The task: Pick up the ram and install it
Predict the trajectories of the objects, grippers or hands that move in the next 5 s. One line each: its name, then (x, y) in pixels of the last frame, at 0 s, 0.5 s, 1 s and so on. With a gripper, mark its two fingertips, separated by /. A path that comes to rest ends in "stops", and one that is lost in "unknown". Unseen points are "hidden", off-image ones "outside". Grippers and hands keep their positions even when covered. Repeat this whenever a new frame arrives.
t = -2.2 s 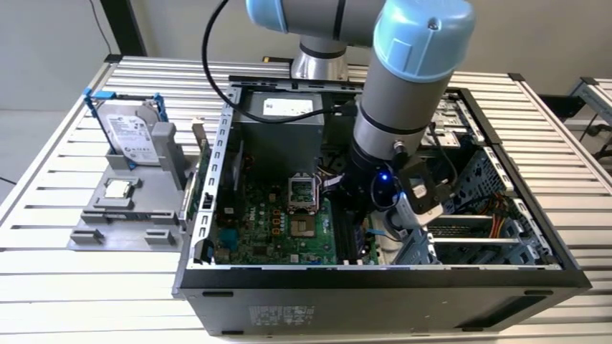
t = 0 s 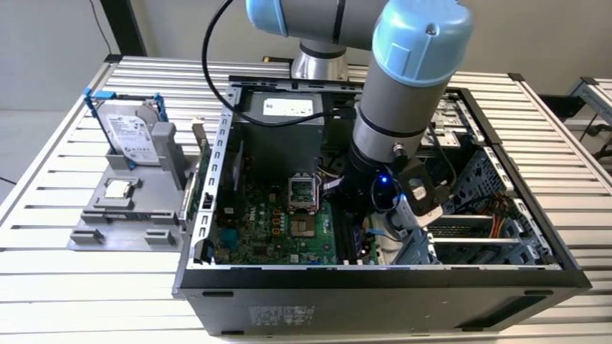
gripper: (356, 222)/(356, 222) (356, 223)/(356, 223) (356, 224)/(356, 224) (383, 220)/(331, 220) (384, 218)/(331, 217) (388, 209)/(333, 209) (391, 203)/(335, 202) (362, 208)/(362, 208) stops

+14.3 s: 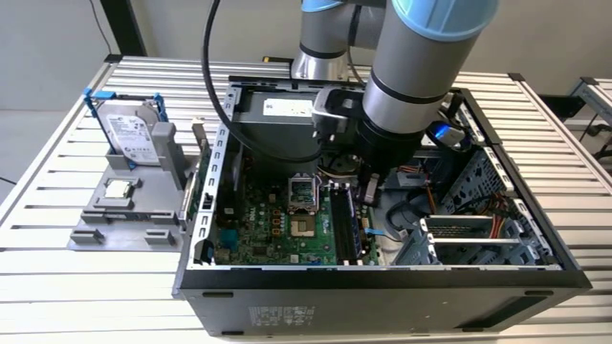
gripper: (361, 199)/(361, 199) (361, 199)/(361, 199) (361, 199)/(361, 199) (360, 199)/(360, 199) (360, 199)/(360, 199) (361, 199)/(361, 199) (361, 199)/(361, 199) (360, 203)/(360, 203) (359, 206)/(359, 206) (358, 209)/(358, 209) (357, 212)/(357, 212)

